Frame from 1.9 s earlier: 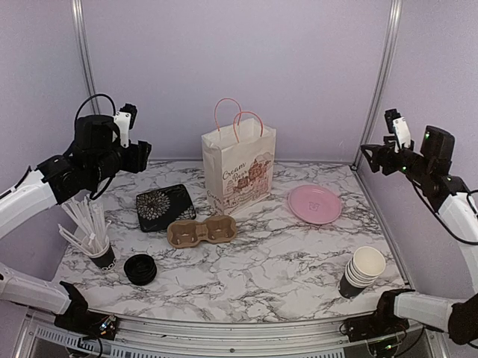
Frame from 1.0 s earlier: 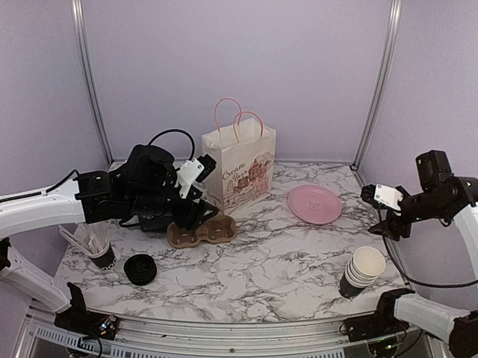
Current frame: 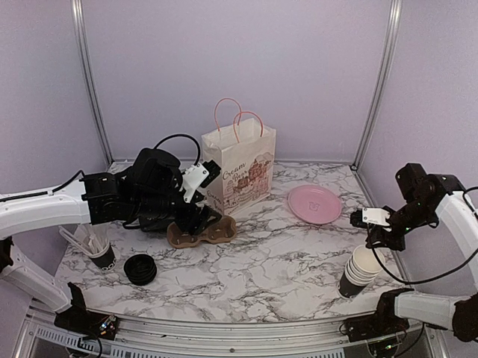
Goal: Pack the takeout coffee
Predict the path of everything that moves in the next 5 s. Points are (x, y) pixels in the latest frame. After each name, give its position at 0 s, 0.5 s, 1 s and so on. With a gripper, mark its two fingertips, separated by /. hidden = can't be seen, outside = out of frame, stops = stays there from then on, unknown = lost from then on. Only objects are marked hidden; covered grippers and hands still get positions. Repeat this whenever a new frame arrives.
stack of paper cups: (361, 272) (361, 258) (366, 242) (373, 232) (371, 234) (371, 234) (371, 234) (371, 233) (367, 227) (363, 222) (357, 225)
black paper coffee cup: (364, 267) (364, 254) (369, 238) (376, 227) (374, 229) (374, 229) (374, 229) (374, 228) (371, 222) (368, 216) (362, 219)
robot's left gripper: (203, 199)/(220, 218) (203, 201)/(220, 220) (204, 205)/(221, 224) (204, 210)/(221, 231) (208, 216)/(225, 237) (215, 217)/(231, 239) (233, 228)/(249, 252) (251, 235)/(267, 258) (280, 236)/(299, 256) (304, 220)/(328, 243) (320, 217)/(347, 229)
robot's right gripper: (368, 246)/(368, 242) (367, 242)/(367, 242) (376, 221)/(376, 221) (388, 213)/(388, 213) (389, 209)/(394, 204) (379, 232)/(384, 221) (377, 231)/(379, 225) (377, 230)/(377, 229) (383, 209)/(383, 209) (370, 211)/(370, 211) (365, 216)/(366, 216)

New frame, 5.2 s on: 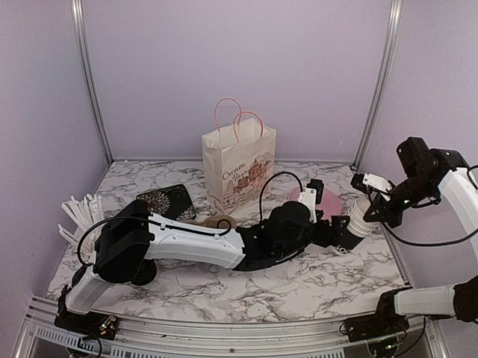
stack of paper cups: (355, 227) (354, 227) (355, 225) (357, 224) (349, 234) stops
black paper coffee cup: (360, 220) (360, 219) (361, 217) (363, 213) (358, 206) (329, 218) (298, 235) (264, 264) (256, 268) stops
robot's left gripper: (322, 215)/(348, 220) (333, 213)/(354, 211) (337, 213)/(357, 211) (334, 214)/(354, 212) (324, 226)/(344, 225) (281, 207)/(307, 213) (209, 201)/(238, 212) (168, 235)/(189, 247) (151, 255)/(169, 264) (148, 261)/(162, 268) (148, 268)/(160, 274)
robot's right gripper: (365, 218)/(365, 218) (366, 218)/(366, 218) (365, 218)/(365, 218) (367, 215)/(367, 215) (368, 207)/(368, 206) (364, 197)/(364, 197) (305, 243)/(305, 242) (268, 274)/(268, 274) (262, 280)/(258, 271) (305, 233)/(305, 217) (316, 234)/(319, 219)

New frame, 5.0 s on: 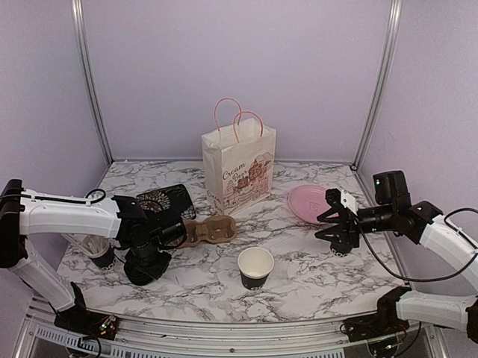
black cup lid: (140, 267) (139, 267) (146, 257) (184, 222) (230, 180) (242, 167) (251, 170) (254, 172) (255, 173) (259, 173) (262, 201)
robot's left gripper: (148, 268)/(159, 274) (150, 270)/(154, 272) (151, 266)/(154, 267) (201, 217)/(203, 218) (243, 185)/(245, 185) (248, 165)/(249, 165) (260, 175)/(261, 175) (262, 175)/(263, 176) (263, 175)/(264, 176) (256, 175)/(264, 178) (200, 200)/(216, 202)
robot's right gripper: (316, 234)/(318, 219) (316, 234)/(318, 219) (315, 235)/(317, 220) (313, 217)/(314, 201) (293, 178)/(291, 164) (270, 168)/(258, 164) (266, 168)/(250, 165) (266, 169)/(249, 167) (264, 172)/(251, 169) (265, 176)/(253, 173) (264, 199)/(259, 183)

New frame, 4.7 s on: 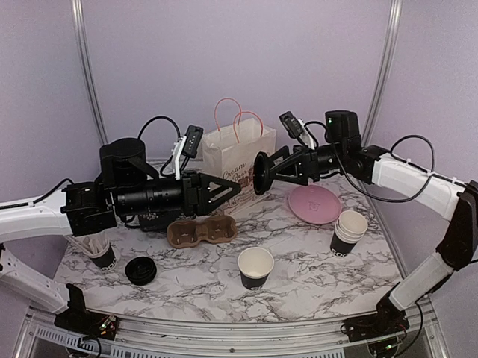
black cup lid: (261, 173) (262, 225) (262, 241) (262, 255) (259, 257) (256, 260) stops
robot's left gripper: (229, 185)/(240, 188) (196, 218)/(214, 221) (203, 242)/(221, 246) (200, 246)/(218, 250) (198, 248)/(216, 252) (193, 251)/(212, 255) (208, 251)/(224, 250) (225, 263)/(236, 260) (230, 262)/(241, 260) (233, 263)/(242, 261) (237, 261)/(245, 259)
robot's right gripper: (268, 175)/(261, 168) (267, 233)/(262, 213) (268, 262)/(261, 240) (266, 263)/(259, 240) (263, 265)/(256, 242) (261, 268)/(251, 236) (279, 231)/(282, 208) (281, 252)/(283, 243) (276, 254)/(278, 248) (273, 257)/(274, 254) (275, 260)/(275, 259)

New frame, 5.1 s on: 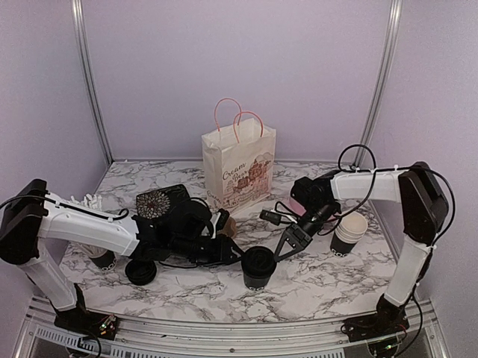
robot's left gripper: (237, 260)/(245, 259) (241, 253)/(245, 252) (241, 240)/(255, 239) (222, 248)/(240, 248) (215, 251)/(234, 249) (225, 259)/(243, 258) (230, 260)/(245, 259) (234, 260)/(247, 259) (233, 259)/(249, 258) (230, 234)/(250, 236) (216, 239)/(235, 242)
robot's right gripper: (274, 261)/(275, 260) (273, 263)/(274, 264) (273, 264)/(273, 261) (271, 277)/(267, 271) (280, 276)/(273, 271) (280, 265)/(279, 262) (271, 263)/(270, 261) (268, 266)/(269, 266) (269, 265)/(270, 265) (280, 253)/(280, 244) (268, 259)/(263, 236)

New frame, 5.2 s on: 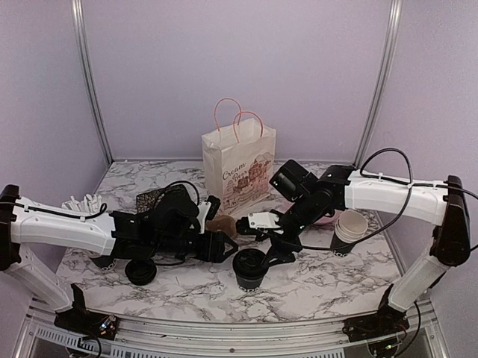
black paper coffee cup: (250, 271) (248, 268) (248, 268) (248, 268) (249, 269) (249, 269) (249, 269) (250, 269) (261, 248) (273, 217) (279, 192)
black cup lid: (250, 263) (248, 261) (249, 260) (249, 261) (250, 261) (250, 262) (250, 262) (251, 262) (262, 240) (274, 208) (280, 183)
robot's left gripper: (220, 246)/(237, 248) (232, 256)/(246, 257) (235, 257)/(246, 257) (236, 257)/(247, 257) (235, 257)/(247, 256) (223, 242)/(242, 242) (200, 227)/(221, 227) (197, 231)/(218, 230) stops
robot's right gripper: (263, 265)/(258, 240) (261, 273)/(255, 247) (252, 270)/(247, 242) (251, 274)/(247, 246) (253, 272)/(248, 241) (258, 274)/(250, 244) (257, 273)/(249, 245) (254, 274)/(247, 249) (256, 267)/(251, 245) (278, 193)/(283, 176) (276, 185)/(285, 171)

